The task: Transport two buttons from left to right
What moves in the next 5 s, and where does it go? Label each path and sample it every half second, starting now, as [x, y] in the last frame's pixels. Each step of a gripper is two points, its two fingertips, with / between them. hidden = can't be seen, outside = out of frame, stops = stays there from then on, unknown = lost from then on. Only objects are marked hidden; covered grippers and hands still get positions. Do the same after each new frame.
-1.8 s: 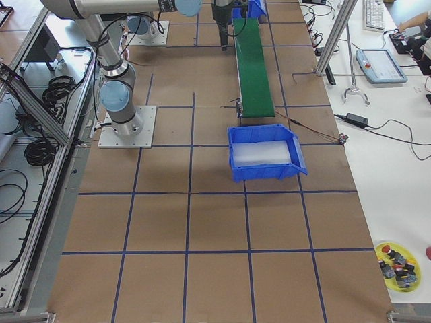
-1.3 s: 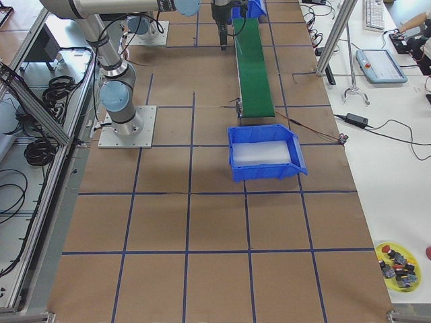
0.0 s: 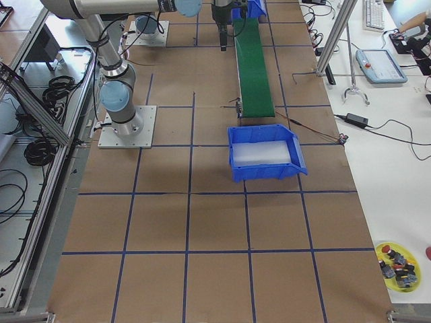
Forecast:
robot's left gripper: outside outside outside outside outside/[226, 5] [228, 5]/[228, 11] [229, 7]/[229, 14] [230, 8]/[230, 11] outside/[232, 1] outside outside

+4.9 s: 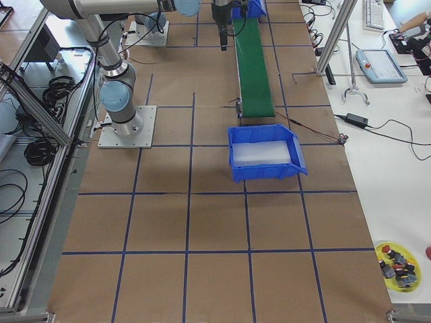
yellow-capped push button: hidden hidden hidden hidden hidden [246, 28] [246, 30] [246, 32] [247, 35] [247, 37] [248, 39]
robot's left gripper: outside outside [247, 2]/[248, 6] [247, 17]/[248, 21] [246, 25]/[247, 29] [247, 25]/[248, 30] [248, 10]/[250, 18] outside outside outside outside

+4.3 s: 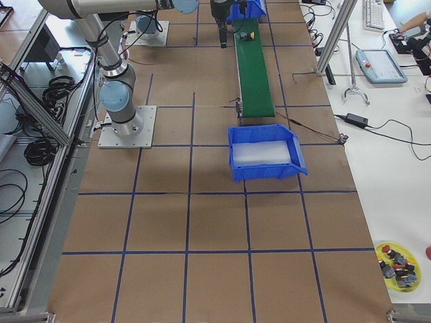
yellow-capped push button: [247, 36] [247, 38] [248, 41] [248, 43] [249, 45] [249, 47] [249, 50] [249, 52] [250, 54] [250, 56] [251, 59]
robot's left gripper: outside outside outside outside [244, 0]/[244, 7] [242, 5]/[243, 12] [243, 6]/[244, 11] [245, 5]/[245, 8] outside outside outside

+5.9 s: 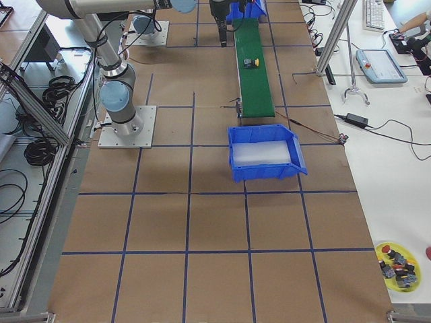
yellow-capped push button: [251, 63] [251, 65] [252, 68] [252, 70] [252, 72] [253, 74] [253, 77] [253, 79] [254, 82] [254, 84] [255, 87]
robot's left gripper: [249, 1]/[249, 4] [248, 14]/[249, 17] [248, 22]/[248, 25] [249, 18]/[250, 24] [250, 2]/[252, 10] outside outside stops
robot's right gripper: [223, 33]/[224, 47] [223, 33]/[224, 47] [223, 34]/[224, 47] [223, 34]/[224, 47] [223, 34]/[224, 47] [224, 36]/[225, 50] [238, 48]/[240, 61] [245, 59]/[246, 72] [253, 67]/[254, 80] [258, 73]/[259, 86] [256, 80]/[257, 93]

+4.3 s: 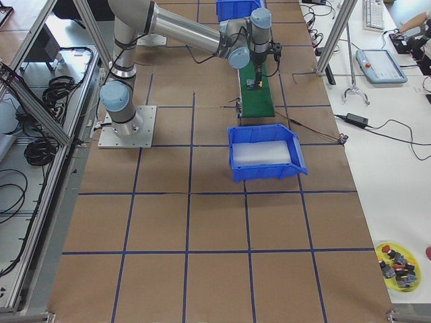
yellow-capped push button: [254, 83] [254, 86] [255, 88] [259, 86] [269, 92] [273, 114] [264, 132] [254, 150] [250, 155] stops
robot's right gripper: [257, 71]/[258, 84] [257, 77]/[257, 91] [254, 86]/[255, 95] [257, 87]/[257, 93] [270, 87]/[272, 93] [274, 119]/[276, 126] [266, 144]/[269, 151] [253, 151]/[255, 158] [247, 155]/[249, 162] [246, 154]/[248, 162] [252, 143]/[256, 160]

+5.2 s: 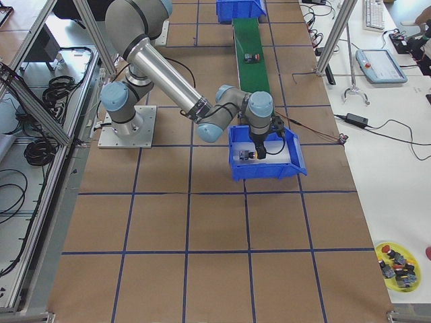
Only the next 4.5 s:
red-capped push button: [252, 59] [252, 61] [252, 64] [253, 67] [254, 70] [254, 73] [254, 76] [255, 78] [255, 81] [255, 83]
robot's right gripper: [255, 141]/[260, 158] [265, 132]/[271, 149] [270, 89]/[273, 105] [262, 51]/[262, 65] [261, 51]/[262, 64] [262, 57]/[262, 69] [264, 61]/[264, 74] [263, 64]/[263, 76] [260, 71]/[259, 84] [258, 77]/[258, 90]

